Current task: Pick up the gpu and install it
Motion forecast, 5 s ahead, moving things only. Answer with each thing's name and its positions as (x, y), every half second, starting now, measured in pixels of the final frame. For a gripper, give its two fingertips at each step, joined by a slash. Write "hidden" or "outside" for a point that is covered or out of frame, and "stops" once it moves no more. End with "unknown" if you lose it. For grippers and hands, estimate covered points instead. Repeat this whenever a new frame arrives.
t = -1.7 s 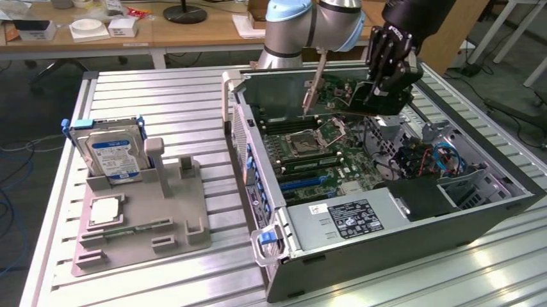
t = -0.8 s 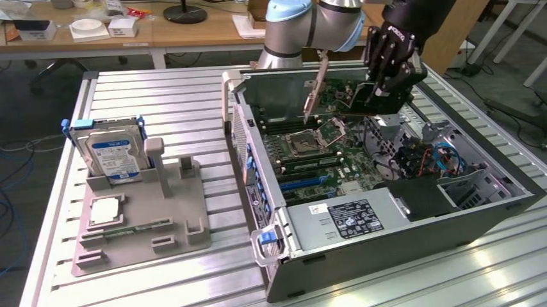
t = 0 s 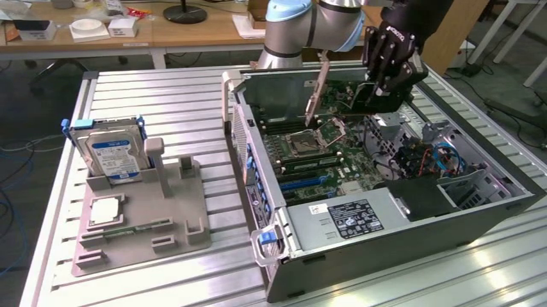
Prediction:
green graphics card: (359, 96) (359, 99) (358, 103) (358, 106) (356, 110) (353, 115) (350, 119) (346, 123) (342, 127) (337, 131) (331, 135)
gripper: (367, 99)/(371, 105) (370, 98)/(375, 105) (367, 102)/(372, 108) (364, 106)/(369, 113) (363, 111)/(367, 117) (360, 115)/(364, 122) (359, 120)/(363, 127) (356, 124)/(360, 131) (353, 128)/(358, 135) (344, 132)/(349, 139) (337, 136)/(341, 143)

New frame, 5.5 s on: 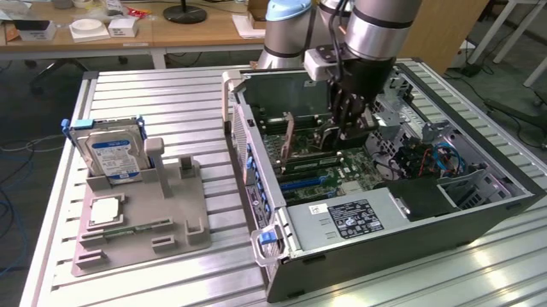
green graphics card: (325, 139) (321, 142) (317, 145) (314, 148) (312, 151) (310, 155) (308, 157) (306, 159) (305, 161) (304, 163) (302, 165)
gripper: (334, 139)/(338, 146) (329, 142)/(333, 148) (327, 144)/(331, 151) (324, 148)/(328, 155) (320, 150)/(324, 157) (319, 154)/(322, 161) (318, 157)/(321, 164) (314, 159)/(318, 166) (314, 161)/(317, 168) stops

